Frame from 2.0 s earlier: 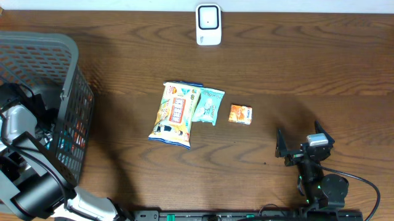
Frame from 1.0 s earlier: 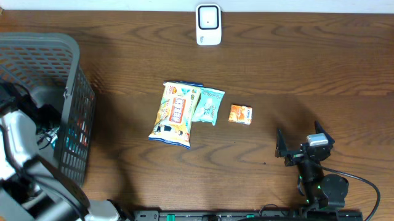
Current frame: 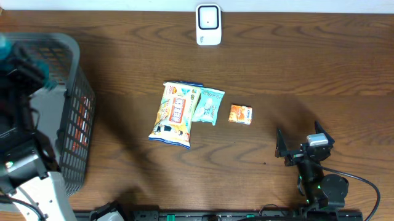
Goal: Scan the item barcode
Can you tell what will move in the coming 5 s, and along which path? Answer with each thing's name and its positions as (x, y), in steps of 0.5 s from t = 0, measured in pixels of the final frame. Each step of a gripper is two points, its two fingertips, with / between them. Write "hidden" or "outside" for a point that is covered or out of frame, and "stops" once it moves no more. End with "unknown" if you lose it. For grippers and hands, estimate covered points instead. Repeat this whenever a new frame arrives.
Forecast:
teal mouthwash bottle: (22, 61) (114, 29) (206, 70) (229, 105) stops
robot's left gripper: outside/(19, 44) (104, 20)/(127, 18) (210, 62)/(228, 67) (223, 92)/(239, 97) (203, 76)/(230, 83) (37, 48)/(75, 31) (14, 112)/(50, 96) (43, 127)/(75, 121) (72, 125)/(96, 121) (71, 116)/(95, 113) (63, 114)/(91, 112)

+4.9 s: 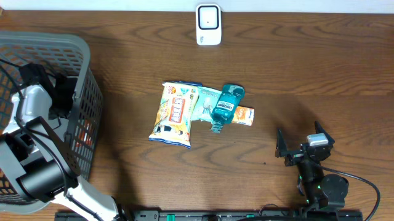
red snack bar: (84, 129) (68, 122) (70, 130) (72, 131) (72, 129) (77, 128) (81, 126) (83, 107) (85, 56) (148, 53) (151, 94)
robot's left gripper: (67, 114)/(94, 114) (35, 123)/(64, 112) (40, 132)/(68, 118) (37, 135)/(63, 118) (42, 128)/(66, 106) (65, 137)/(88, 118) (72, 133)/(85, 121) (50, 127)/(51, 126) (30, 60)/(31, 59) (143, 62)/(144, 62) (145, 93)/(154, 93)

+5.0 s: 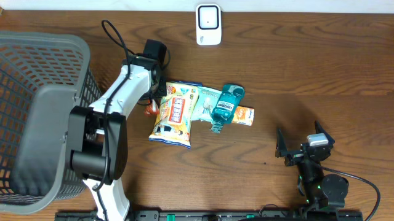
teal mouthwash bottle: (227, 107) (227, 107) (227, 107) (227, 107) (227, 107) (227, 107) (227, 107) (227, 107) (227, 107) (226, 107) (221, 113)
robot's left gripper: (145, 93)/(154, 93) (123, 49)/(156, 49) (22, 10)/(87, 9) (6, 59)/(77, 60) (37, 130)/(103, 139) (54, 212)/(122, 218) outside (35, 220)/outside (53, 156)/(112, 164) (55, 154)/(112, 161) (56, 153)/(113, 161)
robot's right gripper: (279, 127)/(313, 122) (279, 127)/(313, 122) (280, 127)/(314, 121) (278, 128)/(312, 122) (276, 128)/(307, 122) (271, 127)/(300, 120) (262, 97)/(289, 92) (242, 89)/(261, 82) (238, 86)/(255, 90) (232, 92)/(247, 100) (222, 93)/(231, 98)

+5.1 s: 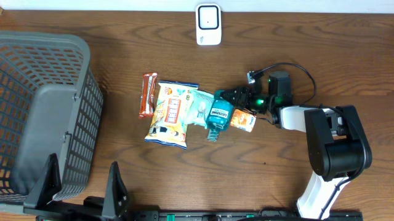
small orange packet: (243, 120) (243, 122) (243, 122) (242, 122) (242, 122) (238, 121) (232, 119) (229, 96) (224, 61) (212, 19) (221, 12)
robot's left gripper: (56, 153)/(113, 161) (56, 153)/(113, 161) (61, 145)/(114, 152) (99, 128)/(136, 136) (110, 130)/(146, 142) (116, 134)/(149, 145) (124, 138)/(154, 146) stops
robot's right gripper: (221, 96)/(230, 101) (221, 95)/(230, 99) (253, 90)/(273, 95) (252, 111)/(266, 118) (245, 118)/(252, 122) (245, 120)/(245, 120) (239, 113)/(239, 113) (236, 115)/(236, 115) (230, 50)/(230, 50) (220, 21)/(220, 21) outside

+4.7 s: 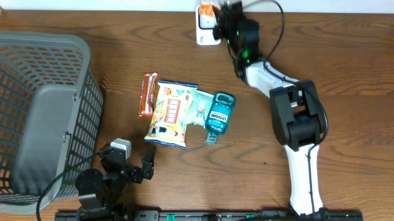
teal mouthwash bottle: (219, 117) (219, 117) (219, 117) (219, 117) (219, 117) (219, 117) (219, 117) (222, 119) (226, 118) (231, 116) (232, 112)
small orange packet: (209, 9) (229, 14) (241, 17) (390, 99) (380, 104) (377, 105) stops
robot's right gripper: (215, 5)/(215, 5) (214, 1)/(214, 1) (328, 13)/(328, 13) outside (380, 55)/outside (249, 62)/(273, 68) (210, 98)/(232, 95) (212, 113)/(233, 109) (222, 121)/(236, 118) (226, 119)/(233, 116) (227, 113)/(234, 111)

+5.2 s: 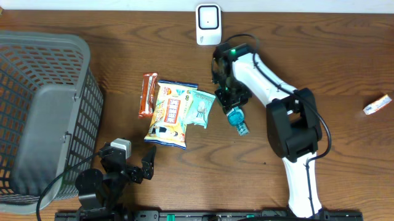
teal mouthwash bottle: (232, 110) (229, 111) (223, 107) (220, 104) (218, 104) (221, 105) (221, 93) (221, 51) (234, 31) (255, 29) (268, 28)
light teal wipes pack: (199, 109) (199, 109) (198, 109) (197, 112) (196, 119) stops
robot's right gripper: (226, 112)/(234, 109) (223, 112)/(232, 108) (219, 104)/(225, 101) (214, 101)/(216, 100) (212, 106)/(214, 105) (220, 105)/(220, 105) (218, 97)/(219, 95) (220, 50)/(223, 47) (221, 11)/(224, 8) (228, 19)/(230, 16) (330, 36)/(334, 34)

